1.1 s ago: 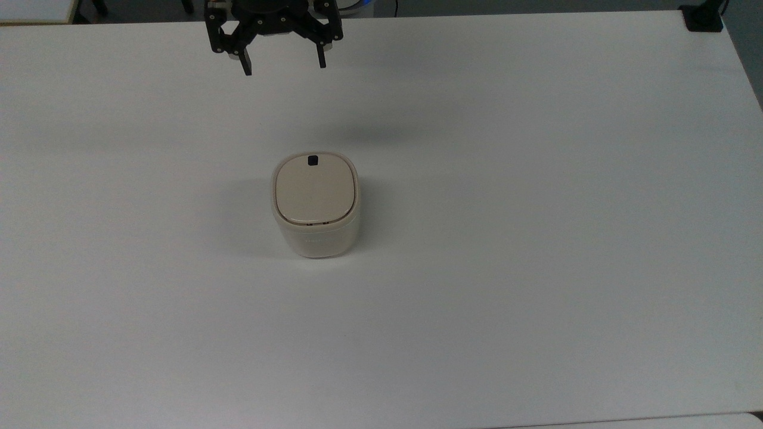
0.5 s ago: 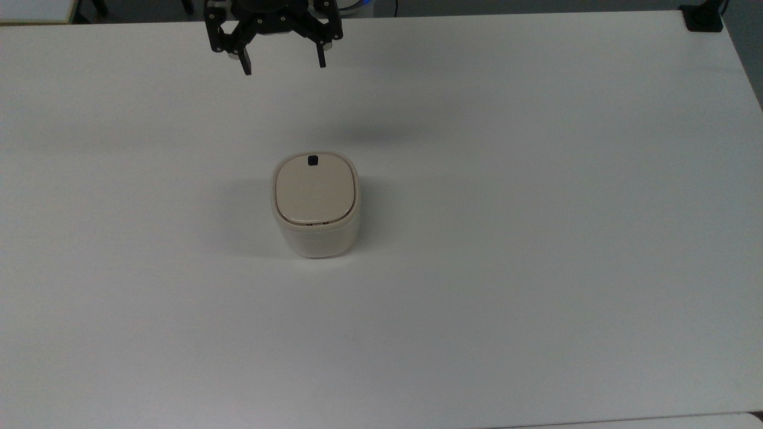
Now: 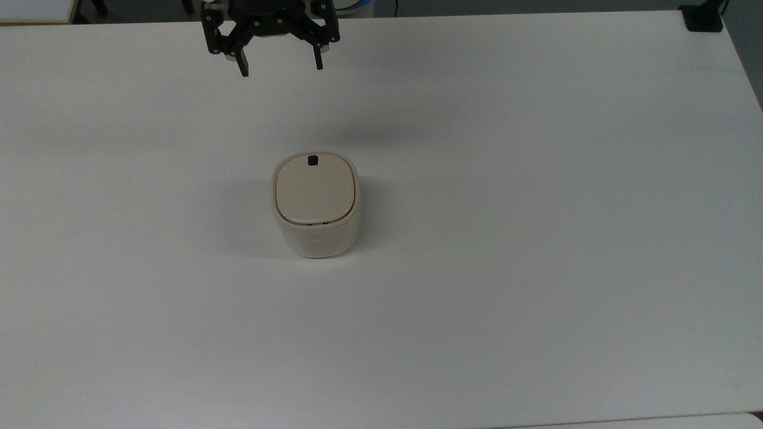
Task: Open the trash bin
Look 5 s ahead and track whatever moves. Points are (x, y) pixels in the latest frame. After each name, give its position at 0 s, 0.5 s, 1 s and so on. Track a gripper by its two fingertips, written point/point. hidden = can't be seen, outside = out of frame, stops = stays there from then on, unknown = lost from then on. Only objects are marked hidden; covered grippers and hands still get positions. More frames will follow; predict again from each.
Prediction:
gripper: (250, 74)/(317, 66) (250, 73)/(316, 66) (251, 74)/(317, 67) (251, 73)/(317, 66) (250, 73)/(315, 66) (273, 76)/(299, 74) (288, 86)/(288, 86) (311, 115)/(312, 115) (337, 158)/(337, 158) (347, 176)/(348, 176) (334, 180)/(334, 180)

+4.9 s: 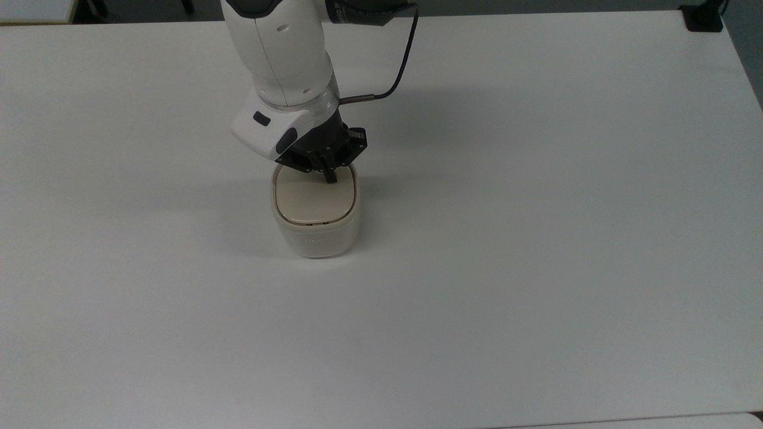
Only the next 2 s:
gripper: (335, 180)/(335, 180) (334, 182)/(334, 181) (330, 181)/(331, 181) (277, 110)/(296, 108) (247, 69)/(313, 62)

